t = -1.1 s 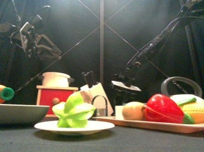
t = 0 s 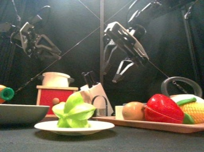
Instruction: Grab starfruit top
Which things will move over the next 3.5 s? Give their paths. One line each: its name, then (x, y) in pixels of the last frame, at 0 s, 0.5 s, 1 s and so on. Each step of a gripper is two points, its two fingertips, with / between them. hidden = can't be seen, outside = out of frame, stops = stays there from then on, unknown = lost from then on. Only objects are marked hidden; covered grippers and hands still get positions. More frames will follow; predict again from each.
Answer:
left gripper: (60, 58)/(61, 53) (59, 58)/(60, 53) (56, 59)/(57, 54) stops
right gripper: (105, 74)/(114, 82) (80, 71)/(102, 88) (61, 81)/(101, 104) (60, 89)/(101, 109) (59, 99)/(102, 118) (55, 104)/(100, 123) (54, 108)/(97, 125) (59, 110)/(92, 125)

